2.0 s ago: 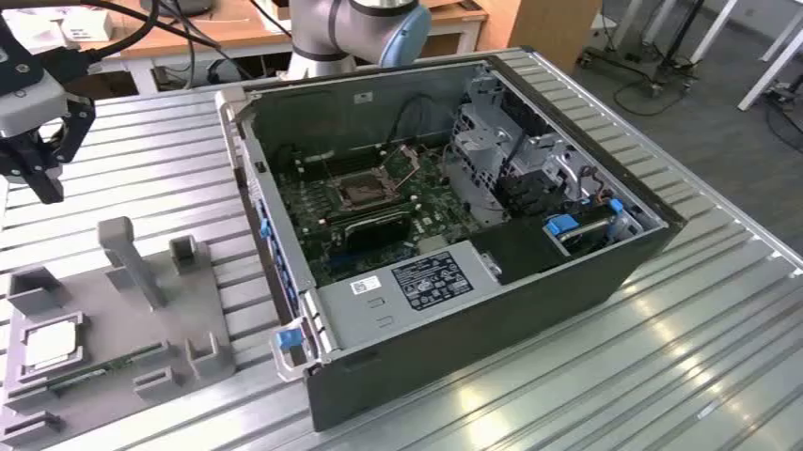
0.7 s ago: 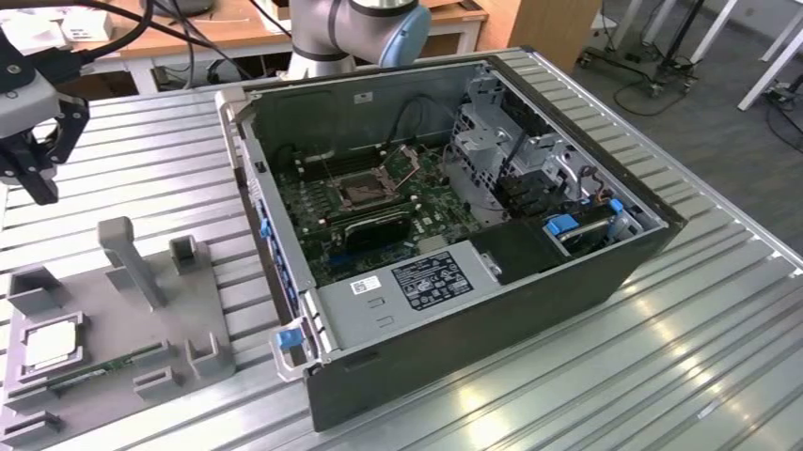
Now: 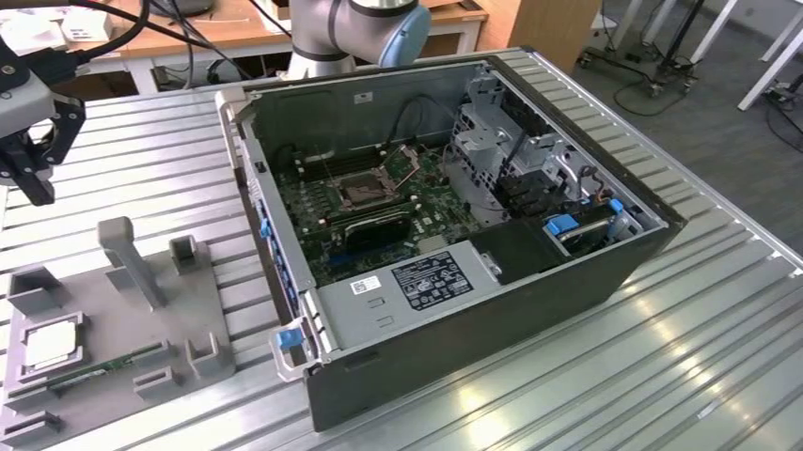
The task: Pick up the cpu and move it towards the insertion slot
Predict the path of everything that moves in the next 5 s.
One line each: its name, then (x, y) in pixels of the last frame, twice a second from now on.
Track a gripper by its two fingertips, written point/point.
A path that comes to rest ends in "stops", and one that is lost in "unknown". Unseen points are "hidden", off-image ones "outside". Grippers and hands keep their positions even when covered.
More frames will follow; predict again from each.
gripper: (125, 185)/(125, 185) (124, 185)/(123, 185) (120, 185)/(120, 185) (115, 186)/(115, 186) (109, 187)/(109, 187) (104, 188)/(103, 188) (100, 189)/(100, 189) (99, 191)/(98, 191) (97, 193)/(97, 193) (96, 196)/(95, 196) (93, 199)/(93, 199)

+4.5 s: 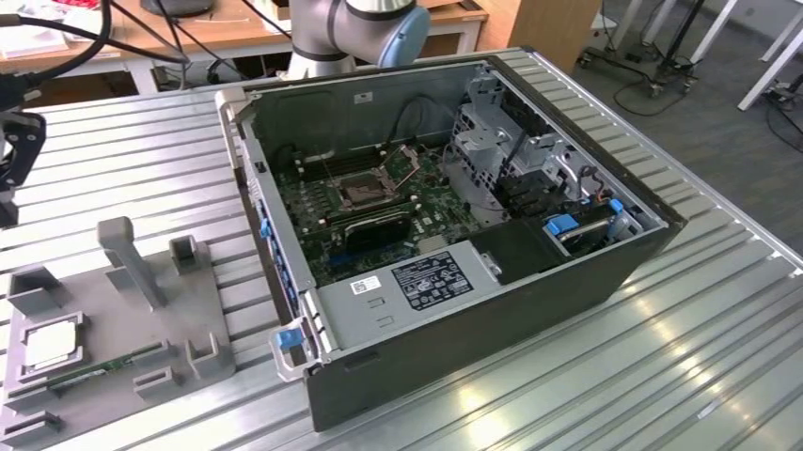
gripper: (96, 196)/(95, 196) (93, 199)/(93, 199) (90, 203)/(90, 203) (88, 208)/(88, 208) (87, 213)/(87, 213) (89, 221)/(89, 221) (92, 228)/(91, 228) (95, 235)/(94, 235) (97, 242)/(97, 242) (100, 248)/(99, 248) (100, 253)/(99, 253)

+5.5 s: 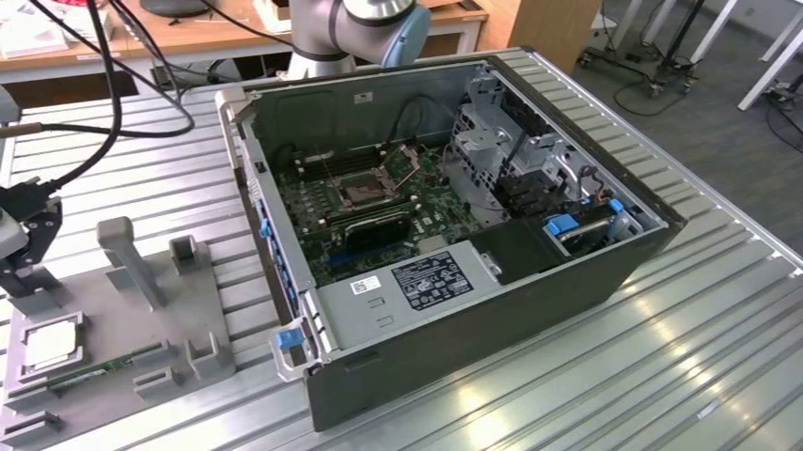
gripper: (97, 256)/(96, 256) (93, 259)/(92, 259) (91, 260)/(90, 260) (90, 261)/(90, 261) (89, 263)/(89, 263) (89, 263)/(89, 263) (89, 263)/(89, 263) (90, 264)/(89, 264) (93, 267)/(92, 267) (96, 272)/(95, 272) (98, 275)/(98, 275)

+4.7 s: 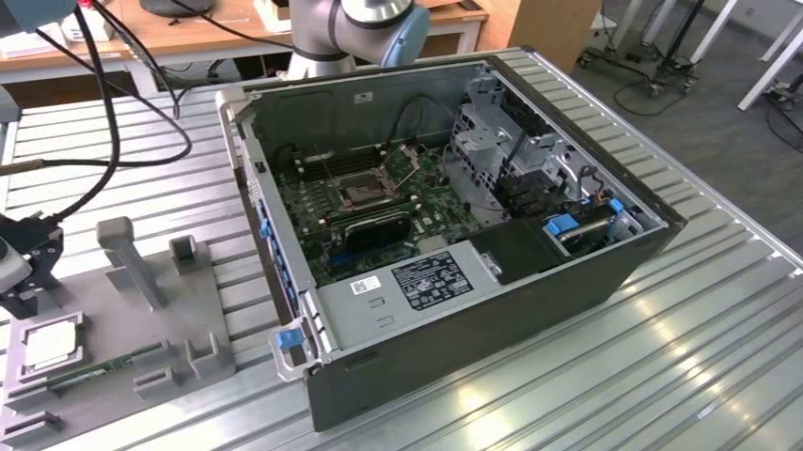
gripper: (97, 273)/(96, 273) (99, 277)/(99, 277) (102, 281)/(101, 281) (104, 284)/(103, 284) (103, 285)/(103, 285) (101, 288)/(101, 288) (100, 291)/(100, 291) stops

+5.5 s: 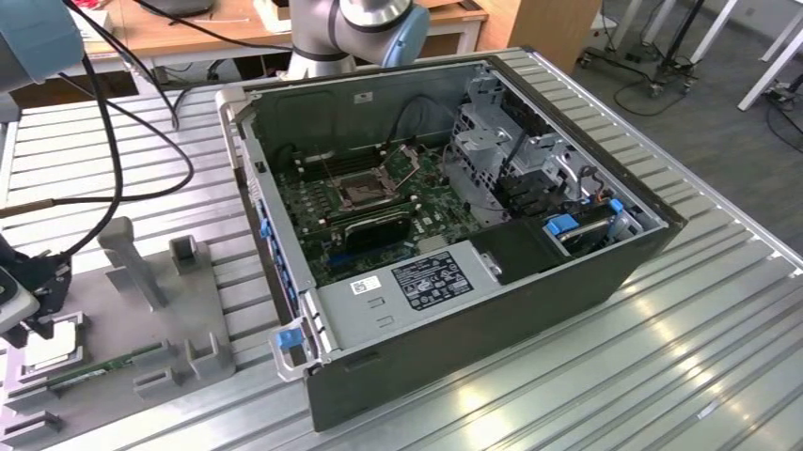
gripper: (106, 296)/(94, 297) (114, 296)/(85, 297) (120, 294)/(77, 296) (121, 295)/(78, 297) (122, 297)/(80, 299) (123, 299)/(81, 301) (124, 299)/(82, 301) (125, 300)/(83, 301) (126, 301)/(84, 302) stops

